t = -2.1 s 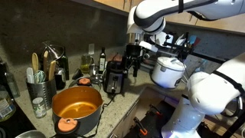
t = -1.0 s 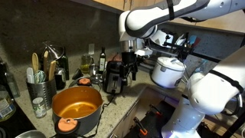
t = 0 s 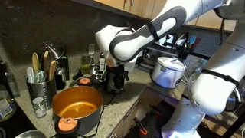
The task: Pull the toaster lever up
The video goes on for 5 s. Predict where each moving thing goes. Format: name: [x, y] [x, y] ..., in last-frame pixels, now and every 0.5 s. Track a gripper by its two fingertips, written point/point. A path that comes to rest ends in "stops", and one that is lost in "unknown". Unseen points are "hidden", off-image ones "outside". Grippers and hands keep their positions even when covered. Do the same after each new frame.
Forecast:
gripper: [127, 80]/[123, 91] [124, 77]/[121, 88] [122, 77]/[119, 89] [121, 75]/[119, 88] [120, 75]/[118, 87] [120, 75]/[118, 88] [119, 77]/[118, 85] [119, 80]/[118, 81] [119, 78]/[118, 83] [120, 78]/[118, 89] [119, 78]/[117, 90]

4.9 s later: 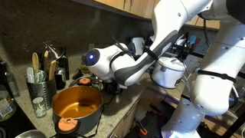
gripper: [119, 78]/[117, 90] [119, 77]/[116, 89] [115, 77]/[113, 89] [113, 79]/[112, 91] [113, 79]/[112, 90] [114, 78]/[113, 90] [115, 81]/[114, 86] [115, 82]/[115, 83] [115, 82]/[115, 83] [115, 85]/[115, 86] [114, 87]/[114, 88]

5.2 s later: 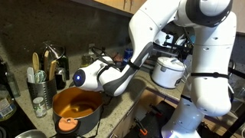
gripper: [114, 87]/[114, 88] [114, 88]/[114, 89] [114, 88]/[114, 89] [114, 88]/[114, 89] [114, 88]/[114, 89] [114, 88]/[114, 88] [114, 86]/[114, 86] [113, 82]/[113, 82] [112, 78]/[112, 78] [111, 72]/[110, 77] [108, 66]/[107, 78]

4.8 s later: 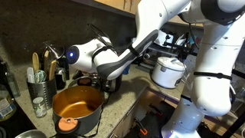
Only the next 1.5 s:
gripper: [109, 68]/[109, 77] [107, 67]/[104, 79] [106, 69]/[102, 81] [106, 68]/[101, 79]

